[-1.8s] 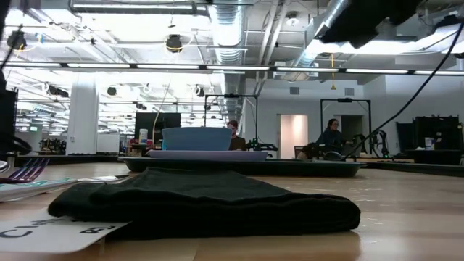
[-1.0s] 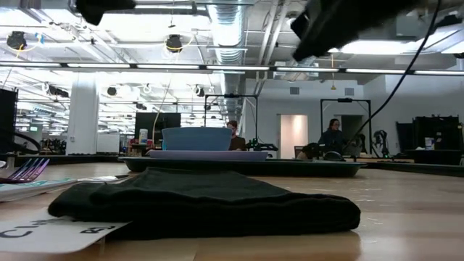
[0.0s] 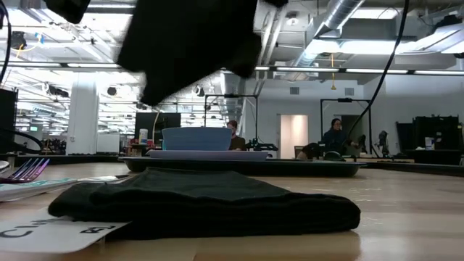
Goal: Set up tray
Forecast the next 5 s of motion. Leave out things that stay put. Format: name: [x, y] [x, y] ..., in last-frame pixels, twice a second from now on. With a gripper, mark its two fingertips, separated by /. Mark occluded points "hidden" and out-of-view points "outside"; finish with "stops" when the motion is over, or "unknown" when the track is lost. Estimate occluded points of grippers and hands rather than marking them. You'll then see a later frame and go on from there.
black folded napkin: [203, 206] [203, 206] [203, 206] [181, 207] [169, 200] [245, 134] [263, 73] [270, 78] [280, 98] [290, 133] [285, 138]
robot's right gripper: [150, 74]/[161, 99] [166, 148]/[185, 163] [229, 171]/[229, 178] [226, 260]/[231, 239] outside/[232, 254] [265, 136]/[265, 136] outside [278, 37]/[278, 37] [294, 60]/[294, 60] [293, 129]/[293, 129] [286, 124]/[286, 124]

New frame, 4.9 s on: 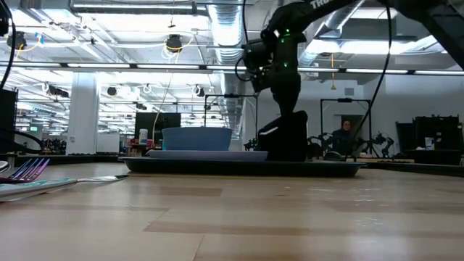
black folded napkin: [284, 138] [287, 137] [292, 141] [303, 148] [306, 151] [306, 154] [305, 157] [305, 160] stops
robot's left gripper: outside outside outside outside outside outside outside outside outside outside [101, 66]/[106, 46]
robot's right gripper: [285, 125]/[285, 125] [289, 122]/[289, 122] [288, 127]/[288, 127] [305, 146]/[305, 147] [306, 155]/[306, 155] [301, 155]/[301, 156] [309, 154]/[308, 155] [316, 154]/[315, 152] [270, 117]/[276, 119] [246, 90]/[257, 88] [263, 76]/[276, 78]

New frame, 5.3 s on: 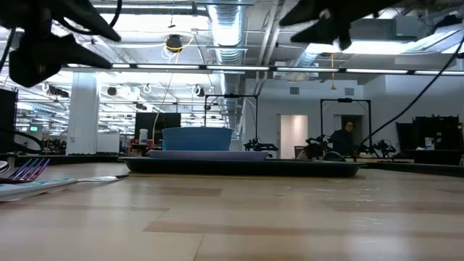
robot's left gripper: [114, 67]/[121, 44] [128, 94]/[143, 76] [114, 75]/[136, 72] [158, 78]/[179, 72] [79, 66]/[104, 61] [22, 93]/[49, 92] outside/[20, 117] outside outside outside outside
robot's right gripper: [279, 27]/[290, 41] outside [335, 5]/[332, 20] [351, 11]/[347, 25] [352, 15]/[347, 28] stops

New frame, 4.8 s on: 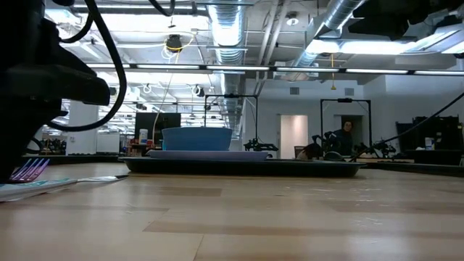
iridescent metal fork: [20, 174] [29, 174] [43, 174] [81, 133] [157, 66] [228, 40] [274, 41] [284, 44] [290, 46] [290, 48] [293, 59]
robot's left gripper: outside outside [1, 204]/[2, 204] [60, 148]/[61, 148] [167, 53]/[168, 53] [255, 29]/[256, 28] [281, 39]/[282, 39] [293, 36]/[294, 36] [296, 39]/[296, 38] [296, 38]/[297, 38] [298, 42]/[300, 41]
robot's right gripper: [353, 17]/[348, 30] [353, 17]/[348, 30] [353, 17]/[348, 30] [353, 17]/[348, 30] [351, 21]/[347, 33] [349, 21]/[345, 33] [336, 0]/[332, 13] outside/[315, 9] outside/[305, 11] [300, 5]/[302, 12] [301, 13]/[302, 13]

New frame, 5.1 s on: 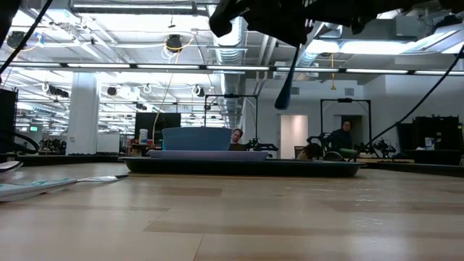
iridescent metal fork: [294, 62] [315, 70] [322, 80] [305, 105] [299, 126] [302, 135] [305, 140] [306, 140] [306, 138] [304, 141] [299, 145]
robot's left gripper: [300, 44]/[303, 42] [294, 23]/[300, 21] outside outside outside outside outside/[223, 0] [282, 7]/[287, 8] outside outside [149, 14]/[146, 10]
robot's right gripper: [302, 15]/[302, 15] [321, 23]/[321, 23] [305, 59]/[305, 59] [290, 105]/[290, 105] [286, 118]/[286, 118] [290, 122]/[290, 122] [293, 128]/[293, 128] stops

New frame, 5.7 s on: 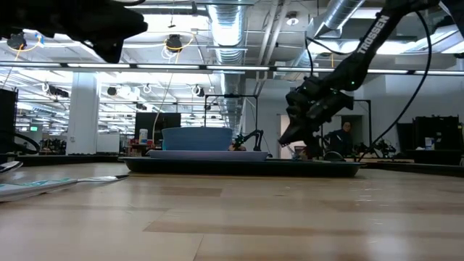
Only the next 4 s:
iridescent metal fork: [292, 152] [293, 153] [294, 155] [295, 157] [296, 159] stops
robot's left gripper: [148, 24]/[145, 20] [147, 23]/[145, 19] [148, 23]/[145, 19] [148, 23]/[145, 19] [148, 23]/[145, 19] [147, 48]/[145, 43] [158, 42]/[156, 37] [111, 61]/[112, 61] outside
robot's right gripper: [279, 142]/[279, 142] [286, 148]/[286, 148] [286, 148]/[287, 149] [286, 147]/[287, 149] [287, 144]/[288, 147] [302, 116]/[303, 119] [300, 92]/[299, 96] [311, 38]/[308, 44] [334, 51]/[330, 57]

